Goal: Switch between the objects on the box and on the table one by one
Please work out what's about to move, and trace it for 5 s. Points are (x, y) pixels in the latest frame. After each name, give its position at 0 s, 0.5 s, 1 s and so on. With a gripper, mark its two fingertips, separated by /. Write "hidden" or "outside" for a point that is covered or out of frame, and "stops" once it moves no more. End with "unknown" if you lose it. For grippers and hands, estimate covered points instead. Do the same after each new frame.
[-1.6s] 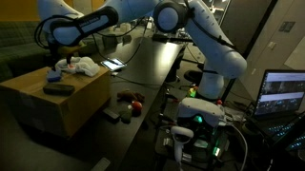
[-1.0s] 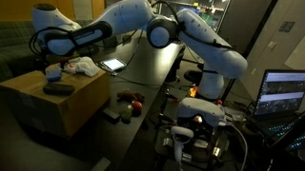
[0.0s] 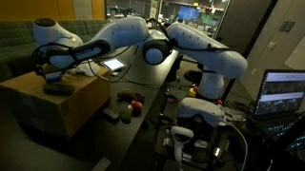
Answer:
blue sponge: (54, 75) (54, 75) (55, 75) (56, 73) (57, 67) (64, 75) stops
gripper: (63, 73)/(46, 77) (60, 75)/(48, 77) (59, 73)/(49, 76) (58, 72)/(51, 75) (61, 63)/(57, 65) (72, 63)/(71, 63) (85, 64)/(84, 65) (85, 67)/(80, 72) (82, 71)/(78, 80) (77, 72)/(78, 82) (76, 71)/(78, 80)

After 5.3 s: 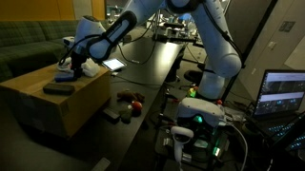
blue sponge: (65, 76) (65, 76) (64, 77) (64, 76) (65, 75) (67, 77) (74, 77) (93, 76) (106, 85) (109, 101) (108, 112)
gripper: (72, 70)/(75, 80) (68, 72)/(70, 82) (67, 72)/(69, 82) (68, 74)/(70, 79) (69, 76)/(70, 77) (71, 79)/(71, 80) (77, 79)/(78, 80) (95, 77)/(96, 78) (110, 84)/(111, 85) (112, 102)/(113, 103) (111, 112)/(111, 114)

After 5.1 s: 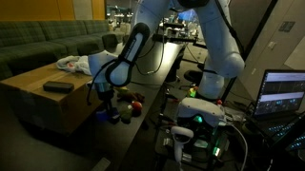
blue sponge: (107, 114) (111, 127) (118, 143) (119, 147) stops
gripper: (110, 115)/(111, 116) (112, 126)/(113, 128) (111, 120)/(109, 128) (112, 111)/(108, 121) (114, 109)/(109, 119) (116, 107)/(110, 116) (116, 109)/(110, 117) (116, 111)/(110, 119) (117, 112)/(110, 120) (115, 113)/(110, 120) (114, 114)/(110, 119)

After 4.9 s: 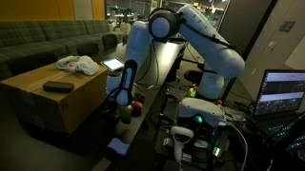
dark rectangular eraser: (111, 115) (110, 105) (110, 96) (109, 86) (96, 73) (84, 68) (73, 70) (67, 73) stops
gripper: (114, 114)/(110, 119) (115, 114)/(111, 119) (118, 104)/(114, 110) (113, 84)/(108, 90) (100, 69)/(94, 75) (88, 65)/(84, 71) (75, 69)/(72, 75) (70, 71)/(67, 78) (67, 64)/(61, 73) (58, 65)/(50, 75) (54, 74)/(47, 85)

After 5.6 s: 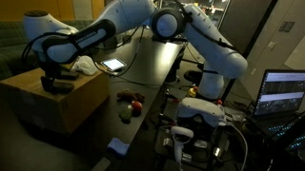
dark rectangular eraser: (59, 87) (60, 86) (61, 86) (61, 84) (61, 83) (68, 90) (82, 102) (96, 117) (97, 129) (94, 139) (89, 143)
gripper: (59, 78)/(52, 89) (63, 79)/(56, 90) (62, 84)/(58, 90) (62, 83)/(59, 89) (60, 81)/(57, 87) (66, 86)/(63, 92) (81, 99)/(79, 107) (94, 115)/(95, 123) (94, 127)/(96, 135) (90, 139)/(92, 148) (86, 142)/(88, 150)

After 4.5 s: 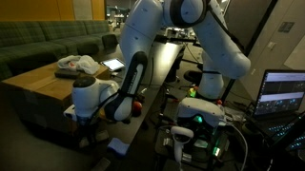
dark rectangular eraser: (94, 139) (89, 143) (87, 144) (89, 153) (89, 153) (89, 153) hidden hidden hidden hidden hidden
gripper: (90, 138)/(93, 147) (86, 141)/(88, 150) (84, 142)/(86, 151) (82, 139)/(85, 154) (80, 147)/(84, 162) (84, 160)/outside (91, 166)/outside (95, 169)/outside (95, 169)/outside (91, 166)/outside (90, 165)/outside

